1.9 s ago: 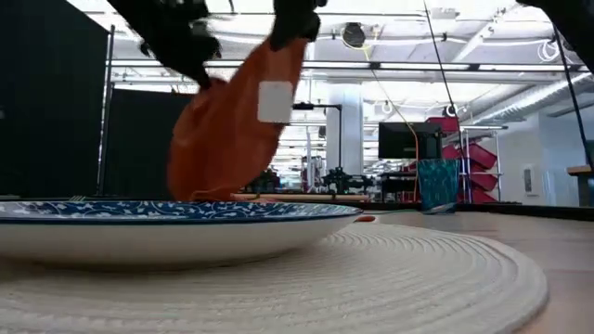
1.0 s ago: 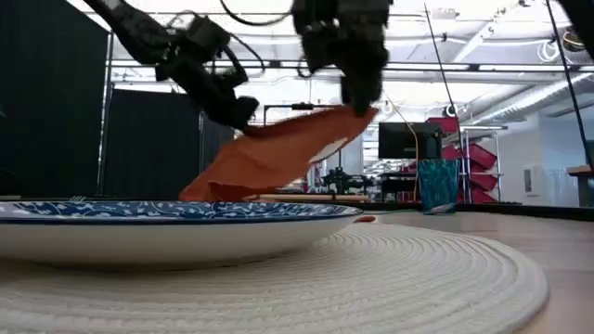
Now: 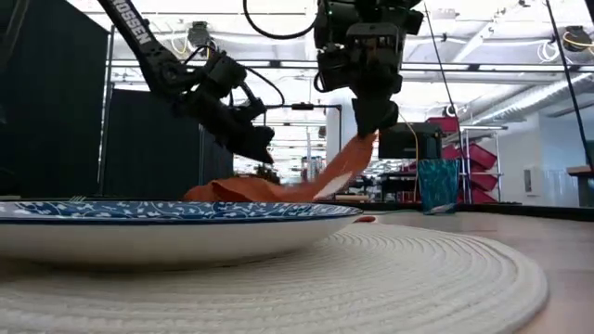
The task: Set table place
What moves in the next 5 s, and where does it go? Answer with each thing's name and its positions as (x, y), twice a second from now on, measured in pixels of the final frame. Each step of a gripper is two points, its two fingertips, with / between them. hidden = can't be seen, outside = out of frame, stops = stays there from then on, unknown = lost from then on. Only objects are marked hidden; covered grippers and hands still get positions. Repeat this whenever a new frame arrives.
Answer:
orange cloth napkin: (284, 188) (277, 201) (277, 201) (277, 201) (277, 201) (277, 201) (271, 201) (253, 198) (258, 204) stops
left gripper: (269, 164)/(274, 161) (253, 165)/(259, 163) (221, 177)/(229, 177) (208, 185)/(218, 184) (200, 191)/(209, 189) (193, 197)/(202, 194) (191, 194)/(196, 192) (186, 168)/(190, 166) (179, 173)/(191, 169) (191, 167)/(202, 166) (197, 162)/(211, 161)
right gripper: (361, 138)/(368, 135) (361, 153)/(367, 148) (329, 145)/(335, 142) (330, 146)/(336, 144) (331, 147)/(336, 144) (331, 147)/(337, 144) (329, 147)/(335, 143) (328, 147)/(333, 143) (331, 147)/(337, 144) (333, 148)/(337, 144) (337, 152)/(335, 148)

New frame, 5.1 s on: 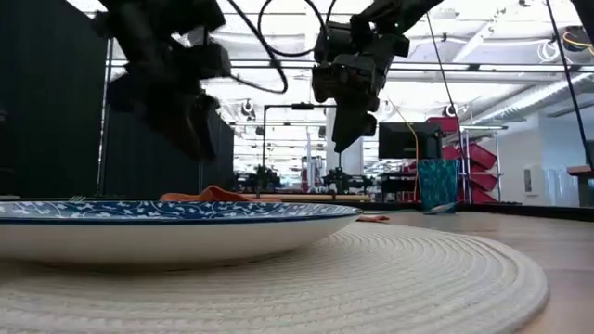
left gripper: (198, 161)/(213, 160) (208, 149)/(229, 142) (206, 174)/(232, 167) (205, 199)/(235, 192) (210, 197)/(226, 191) (217, 189)/(224, 186) (222, 192)/(228, 189) (217, 195)/(223, 192) (215, 195)/(220, 192) (217, 193)/(222, 190) (220, 186)/(226, 183)
right gripper: (338, 153)/(335, 148) (346, 156)/(343, 150) (346, 156)/(342, 150) (345, 156)/(342, 150) (343, 163)/(339, 157) (343, 183)/(336, 177) (351, 200)/(340, 192) (361, 204)/(346, 196) (365, 211)/(350, 201) (363, 219)/(352, 209) (356, 214)/(351, 210)

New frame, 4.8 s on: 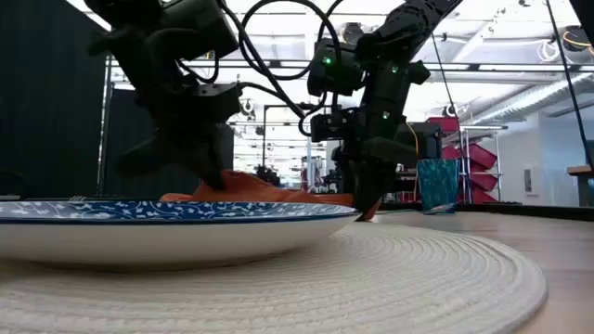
orange cloth napkin: (265, 197) (267, 192) (270, 189) (280, 173) (268, 160) (249, 157) (224, 169) (218, 170) (211, 172) (209, 178) (210, 191)
left gripper: (219, 190)/(225, 187) (222, 179)/(228, 175) (227, 172)/(232, 168) (243, 146)/(248, 142) (231, 126)/(235, 122) (210, 113)/(215, 110) (180, 136)/(187, 132) (180, 139)/(187, 135) (180, 142)/(187, 138) (180, 148)/(187, 142) (179, 156)/(188, 148)
right gripper: (359, 215)/(354, 211) (350, 212)/(345, 208) (358, 210)/(353, 206) (358, 168)/(354, 164) (324, 133)/(320, 129) (299, 136)/(296, 132) (266, 146)/(263, 142) (259, 147)/(256, 143) (252, 148)/(250, 144) (254, 151)/(252, 147) (267, 156)/(264, 152)

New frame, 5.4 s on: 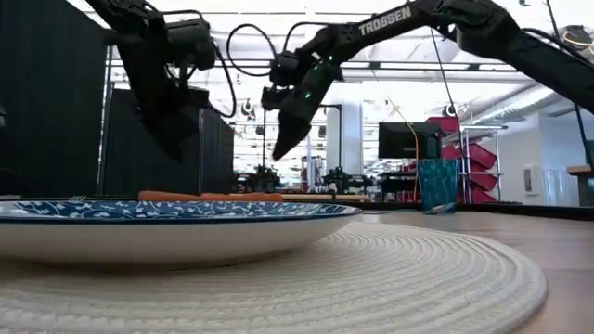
orange cloth napkin: (212, 200) (209, 200) (205, 200) (203, 200) (203, 200) (204, 200) (206, 199) (205, 199) (199, 199) (195, 200) (194, 200)
left gripper: (179, 162)/(188, 152) (160, 186)/(169, 180) (150, 203)/(159, 200) (155, 201)/(166, 198) (166, 155)/(176, 151) (176, 85)/(183, 80) (180, 49)/(185, 45) (182, 34)/(187, 31) stops
right gripper: (276, 161)/(273, 156) (303, 124)/(300, 120) (325, 84)/(322, 80) (339, 66)/(335, 62) (332, 85)/(328, 82) (297, 137)/(292, 133) (261, 178)/(256, 173) (253, 199)/(249, 194) (253, 204)/(249, 199) (254, 191)/(249, 186) (259, 169)/(254, 164)

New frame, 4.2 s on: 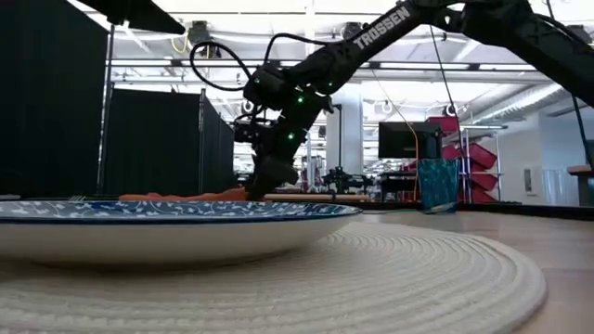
orange cloth napkin: (196, 199) (194, 200) (193, 200) (192, 200) (192, 200) (192, 200) (192, 200) (192, 200) (189, 200) (211, 198) (231, 188)
right gripper: (251, 204)/(247, 199) (256, 182)/(251, 177) (261, 161)/(255, 155) (295, 178)/(285, 172) (309, 201)/(294, 193) (315, 205)/(294, 194) (306, 207)/(286, 195) (291, 207)/(274, 196) (276, 206)/(266, 199) (283, 197)/(279, 192) (266, 154)/(262, 149)

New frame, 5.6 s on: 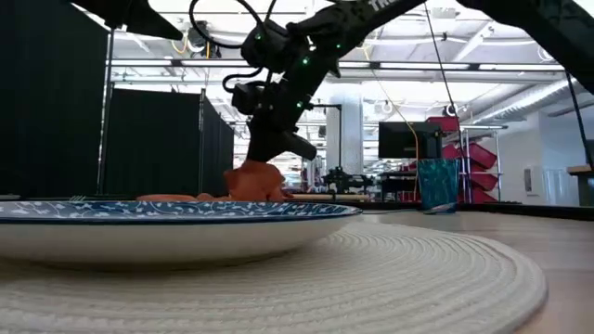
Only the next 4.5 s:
orange cloth napkin: (232, 190) (225, 192) (218, 194) (216, 194) (221, 193) (226, 191) stops
left gripper: (180, 40)/(184, 36) (179, 36)/(183, 32) (177, 31)/(182, 27) (177, 28)/(181, 24) (177, 28)/(182, 23) (178, 27)/(183, 22) (196, 41)/(201, 36) (261, 94)/(268, 90) (293, 158)/(300, 155) (294, 190)/(299, 186)
right gripper: (252, 165)/(248, 161) (244, 172)/(239, 168) (236, 179)/(231, 175) (248, 172)/(242, 168) (290, 144)/(285, 139) (332, 116)/(327, 111) (351, 99)/(348, 86) (354, 106)/(354, 90) (373, 94)/(375, 80) (394, 63)/(396, 49)

